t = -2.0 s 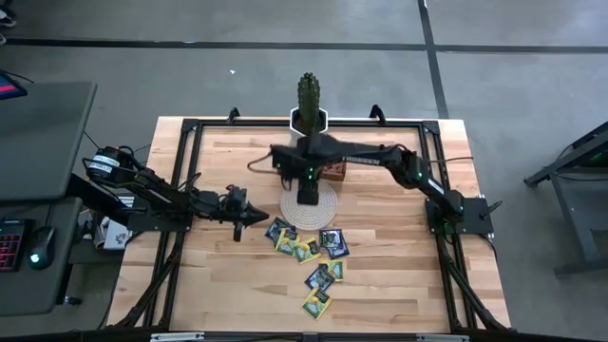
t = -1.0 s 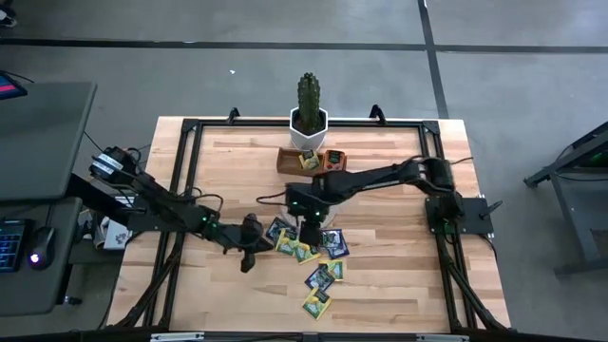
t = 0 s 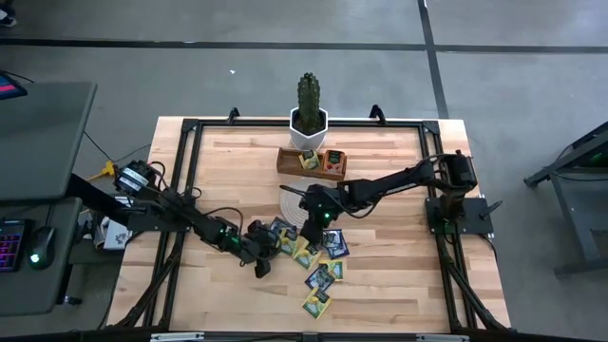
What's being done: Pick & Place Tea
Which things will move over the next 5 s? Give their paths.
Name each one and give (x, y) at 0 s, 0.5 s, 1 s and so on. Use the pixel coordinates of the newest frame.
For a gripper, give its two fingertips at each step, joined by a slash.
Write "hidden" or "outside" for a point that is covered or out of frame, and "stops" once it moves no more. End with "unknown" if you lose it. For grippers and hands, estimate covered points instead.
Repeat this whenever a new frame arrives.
yellow tea packet: (288, 242) (288, 242) (289, 242) (289, 242) (289, 242) (295, 231) (309, 196) (316, 163) (313, 159) stops
robot's left gripper: (279, 251)/(279, 251) (278, 250)/(278, 250) (277, 250)/(277, 250) (277, 249)/(277, 249) (278, 250)/(279, 250) (277, 244)/(277, 246) (276, 238)/(277, 240) stops
robot's right gripper: (300, 234)/(302, 230) (297, 233)/(301, 229) (295, 239)/(302, 234) (293, 242)/(298, 238) (295, 239)/(295, 239) (297, 238)/(297, 238) (318, 190)/(318, 190) (319, 156)/(319, 156) stops

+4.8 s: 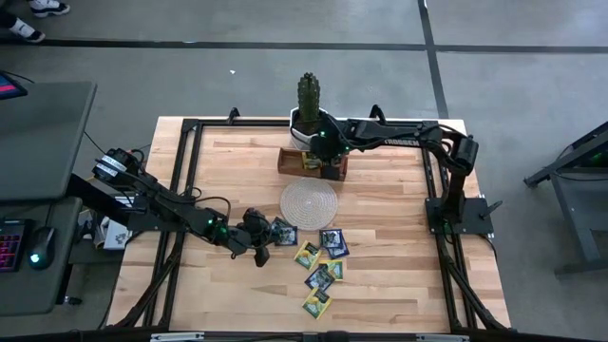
robot's left gripper: (280, 235)/(281, 237) (280, 235)/(280, 237) (279, 237)/(280, 239) (283, 245)/(283, 247) (290, 258)/(290, 258) (304, 267)/(304, 267) (303, 258)/(303, 258) stops
robot's right gripper: (318, 157)/(318, 157) (318, 156)/(318, 156) (318, 161)/(319, 154) (321, 173)/(323, 166) (315, 210)/(317, 204) (319, 232)/(322, 226) (316, 240)/(318, 234) (315, 244)/(319, 237) (314, 248)/(320, 238) stops

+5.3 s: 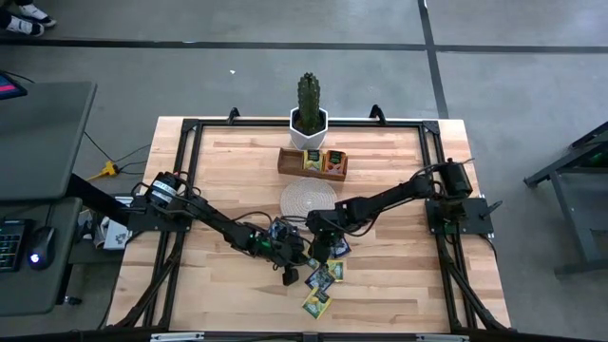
robot's left gripper: (299, 260)/(299, 260) (299, 259)/(299, 259) (299, 258)/(299, 258) (299, 258)/(299, 258) (299, 257)/(299, 257) (299, 257)/(299, 257) (299, 259)/(299, 259) (276, 244)/(276, 244) (271, 232)/(271, 232) (262, 228)/(262, 228) (263, 225)/(263, 225)
robot's right gripper: (316, 256)/(321, 247) (318, 257)/(321, 246) (321, 256)/(324, 245) (322, 257)/(326, 246) (318, 264)/(321, 255) (318, 259)/(319, 257) (319, 257)/(319, 257) (318, 254)/(318, 254) (321, 226)/(321, 226) (319, 181)/(319, 181) (319, 158)/(319, 158)

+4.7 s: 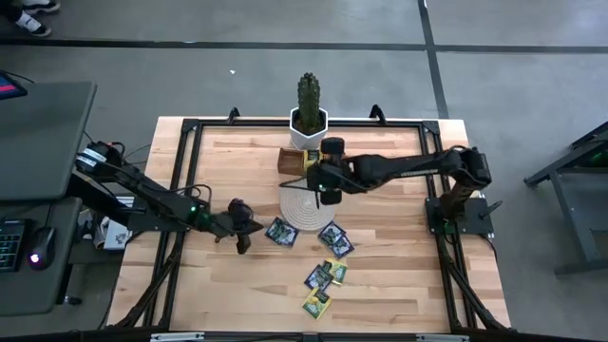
robot's left gripper: (263, 227)/(263, 227) (261, 225)/(261, 225) (261, 226)/(261, 226) (261, 226)/(261, 226) (261, 226)/(261, 226) (261, 226)/(261, 226) (261, 226)/(261, 226) (260, 229)/(260, 229) (260, 234)/(260, 234) (270, 250)/(270, 250) (284, 281)/(284, 281)
robot's right gripper: (320, 166)/(320, 166) (315, 157)/(315, 157) (316, 156)/(316, 156) (315, 159)/(315, 159) (320, 161)/(319, 158) (320, 164)/(318, 156) (316, 159)/(316, 148) (303, 177)/(305, 166) (312, 223)/(315, 212) (325, 257)/(330, 246) (333, 274)/(340, 264)

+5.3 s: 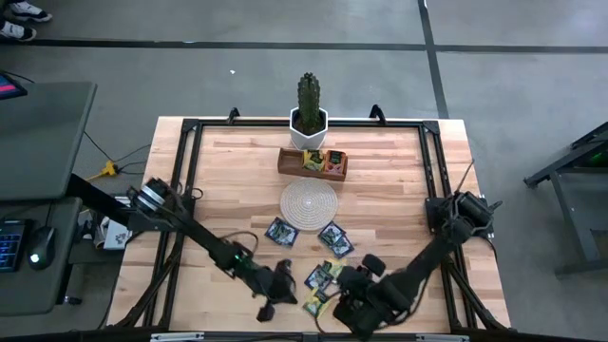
robot's left gripper: (296, 304)/(296, 304) (309, 310)/(309, 310) (309, 304)/(309, 304) stops
robot's right gripper: (340, 286)/(346, 275) (337, 306)/(344, 294) (331, 295)/(336, 283) (368, 251)/(369, 243) (359, 266)/(359, 260) (341, 288)/(344, 280) (338, 294)/(342, 287) (332, 298)/(337, 292) (327, 301)/(332, 297) (328, 301)/(332, 297) (331, 302)/(332, 302)

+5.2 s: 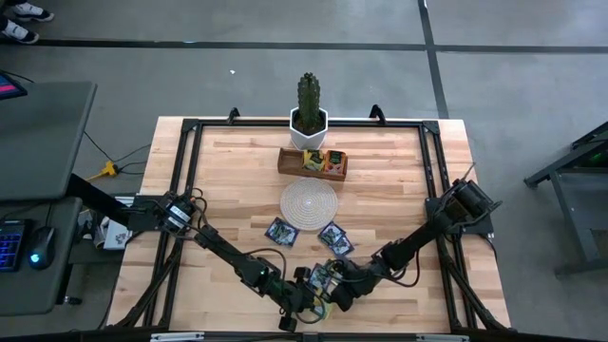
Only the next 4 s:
yellow tea packet: (321, 307) (322, 307) (323, 307) (322, 299) hidden hidden (313, 159) stops
robot's left gripper: (310, 302)/(310, 302) (310, 312)/(310, 312) (309, 302)/(309, 302) (295, 278)/(295, 278) (279, 257)/(279, 257) (260, 240)/(260, 240) (259, 242)/(259, 242) (260, 234)/(260, 234) (261, 230)/(261, 230)
robot's right gripper: (331, 302)/(332, 302) (332, 302)/(332, 302) (333, 302)/(333, 302) (330, 296)/(330, 296) (323, 261)/(323, 261) (317, 205)/(317, 205) (322, 165)/(322, 165) (314, 154)/(314, 154) (317, 152)/(317, 152)

